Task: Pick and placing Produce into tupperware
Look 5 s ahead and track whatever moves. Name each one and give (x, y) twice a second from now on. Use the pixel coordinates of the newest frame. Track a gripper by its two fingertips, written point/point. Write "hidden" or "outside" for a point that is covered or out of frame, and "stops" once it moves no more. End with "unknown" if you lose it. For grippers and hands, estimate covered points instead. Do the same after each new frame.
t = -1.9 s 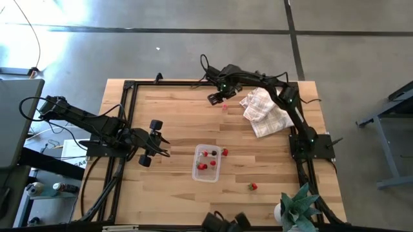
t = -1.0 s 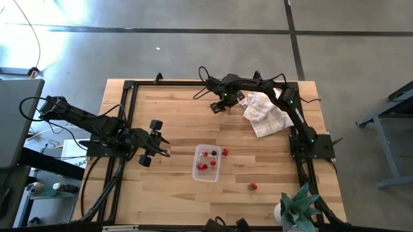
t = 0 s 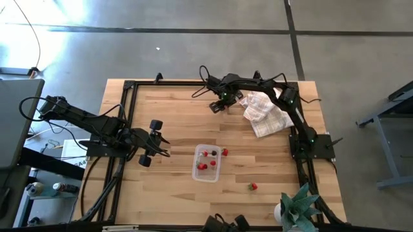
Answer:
robot's right gripper: (222, 110)/(226, 107) (221, 108)/(225, 106) (212, 101)/(216, 98) (217, 104)/(221, 101) (217, 133)/(220, 127) (218, 170)/(219, 164) (208, 168)/(209, 162) (207, 164)/(208, 159) stops

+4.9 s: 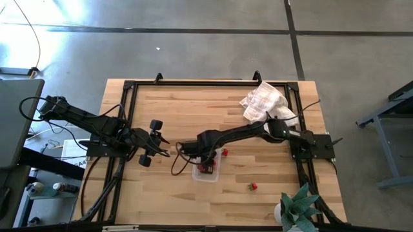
robot's right gripper: (207, 162)/(208, 157) (208, 163)/(209, 158) (208, 164)/(209, 159) (207, 164)/(208, 159) (207, 163)/(208, 158) (207, 163)/(208, 158) (208, 163)/(209, 157) (208, 164)/(210, 156) (208, 163)/(209, 154) (228, 154)/(229, 144) (242, 170)/(243, 160)

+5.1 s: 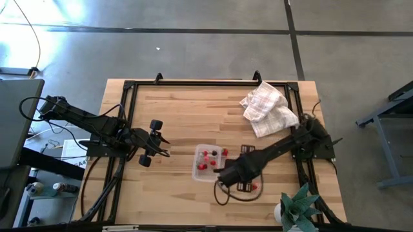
robot's right gripper: (244, 173)/(245, 163) (256, 173)/(259, 164) (262, 179)/(264, 171) (262, 184)/(261, 175) (260, 186)/(258, 177) (260, 189)/(257, 180) (257, 190)/(255, 181) (253, 190)/(252, 181) (253, 191)/(252, 183) stops

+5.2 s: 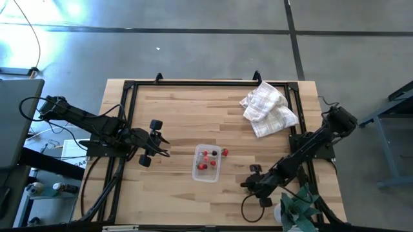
robot's right gripper: (250, 195)/(248, 188) (229, 183)/(228, 175) (208, 173)/(207, 166) (212, 175)/(211, 170) (212, 175)/(211, 169) (213, 176)/(211, 170) (213, 177)/(211, 170) (214, 175)/(212, 168) (214, 164)/(214, 156) (225, 142)/(230, 136) (226, 145)/(232, 141)

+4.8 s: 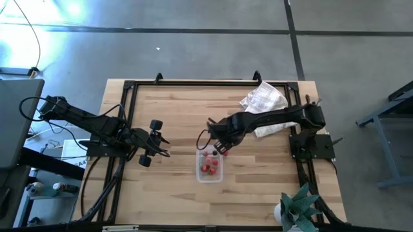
robot's right gripper: (227, 144)/(233, 140) (226, 149)/(232, 146) (227, 152)/(233, 150) (224, 155)/(229, 152) (223, 154)/(228, 151) (222, 157)/(227, 154) (221, 154)/(226, 152) (221, 152)/(226, 150) (222, 152)/(226, 150) (226, 150)/(230, 148) (220, 149)/(223, 146)

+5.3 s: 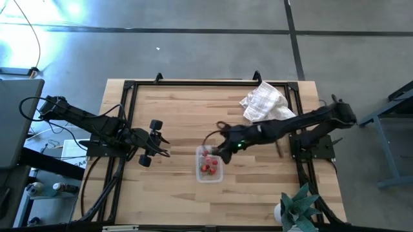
robot's right gripper: (213, 153)/(216, 150) (211, 162)/(214, 157) (211, 161)/(213, 156) (214, 159)/(215, 154) (215, 160)/(217, 154) (214, 160)/(217, 153) (211, 157)/(213, 150) (224, 158)/(226, 149) (252, 144)/(255, 135) (260, 133)/(261, 125) (257, 120)/(260, 114)

